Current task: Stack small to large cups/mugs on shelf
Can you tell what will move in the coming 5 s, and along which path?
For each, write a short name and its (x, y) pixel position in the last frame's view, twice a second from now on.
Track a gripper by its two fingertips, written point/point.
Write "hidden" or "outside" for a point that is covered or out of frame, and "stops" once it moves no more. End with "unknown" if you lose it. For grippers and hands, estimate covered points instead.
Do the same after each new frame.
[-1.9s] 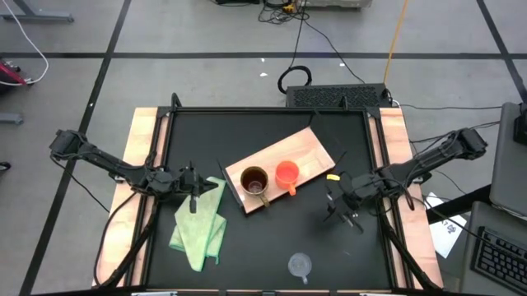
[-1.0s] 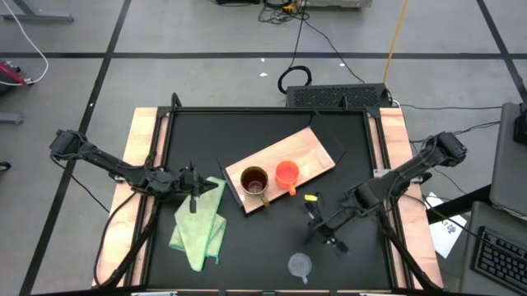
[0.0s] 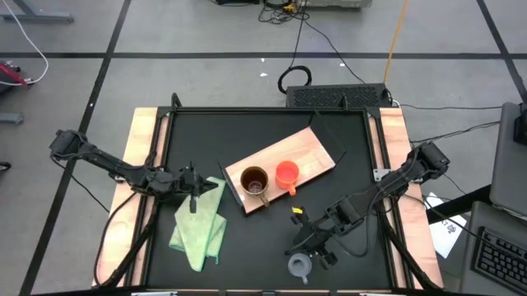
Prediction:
clear plastic mug: (300, 266) (300, 266) (300, 266) (300, 266) (300, 265) (300, 264) (301, 260) (302, 258) (303, 255) (307, 248) (314, 240)
right gripper: (298, 254)/(305, 257) (298, 255)/(306, 258) (297, 255)/(309, 261) (296, 259)/(310, 265) (297, 262)/(310, 267) (299, 263)/(309, 267) (303, 261)/(308, 264) (305, 259)/(308, 261) (306, 255)/(309, 257) (311, 249)/(314, 251) (318, 241)/(321, 243)

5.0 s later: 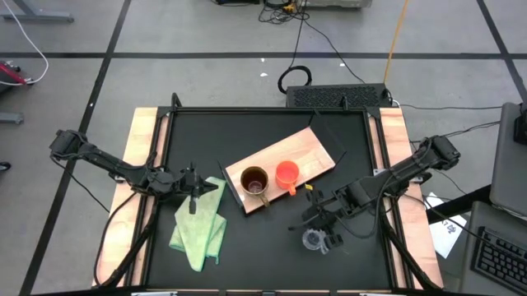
clear plastic mug: (314, 240) (315, 238) (316, 231) (317, 223) (321, 218) (325, 211) (327, 201) (327, 194) (325, 192) (323, 190) (321, 184)
right gripper: (318, 241)/(321, 243) (319, 239)/(322, 241) (319, 232)/(322, 235) (319, 224)/(321, 227) (323, 219)/(325, 222) (326, 212)/(329, 215) (329, 202)/(331, 205) (329, 194)/(332, 198) (328, 192)/(331, 194) (326, 190)/(329, 192) (324, 184)/(328, 187)

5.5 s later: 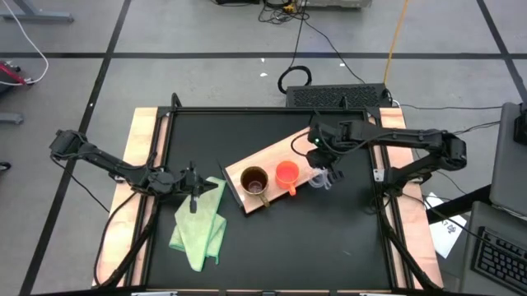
clear plastic mug: (319, 178) (316, 164) (312, 159) (312, 159) (312, 160) (311, 162) stops
right gripper: (322, 177)/(325, 179) (319, 164)/(322, 166) (315, 158)/(319, 160) (315, 158)/(319, 161) (315, 159)/(318, 162) (314, 161)/(317, 164) stops

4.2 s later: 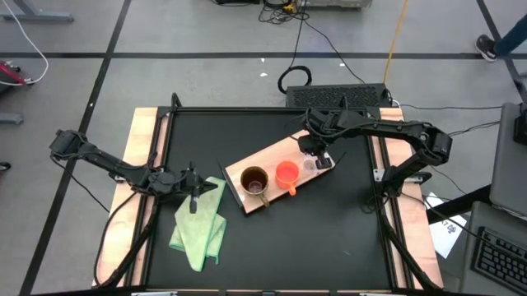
right gripper: (314, 164)/(317, 167) (314, 164)/(317, 167) (313, 164)/(317, 167) (313, 164)/(318, 168) (312, 164)/(319, 168) (311, 163)/(321, 168) (310, 163)/(322, 169) (310, 160)/(323, 166) (313, 153)/(325, 161) (314, 151)/(327, 160) (312, 157)/(322, 166)

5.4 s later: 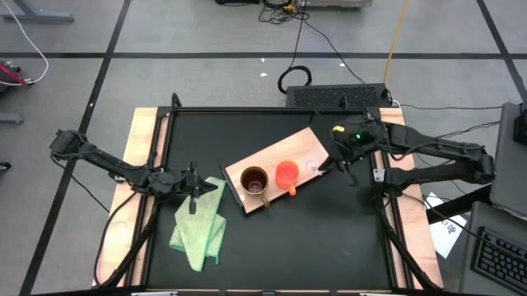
left gripper: (218, 187)/(218, 188) (218, 187)/(218, 188) (218, 187)/(218, 188) (218, 187)/(218, 188) (216, 185)/(216, 187) (213, 184)/(213, 186) (210, 184)/(210, 186) (209, 189)/(209, 191) (207, 193)/(207, 195) stops
right gripper: (317, 169)/(322, 175) (320, 176)/(324, 181) (323, 183)/(325, 186) (326, 189)/(327, 192) (328, 189)/(329, 192) (330, 190)/(330, 192) (331, 190)/(332, 192) (332, 190)/(332, 193) stops

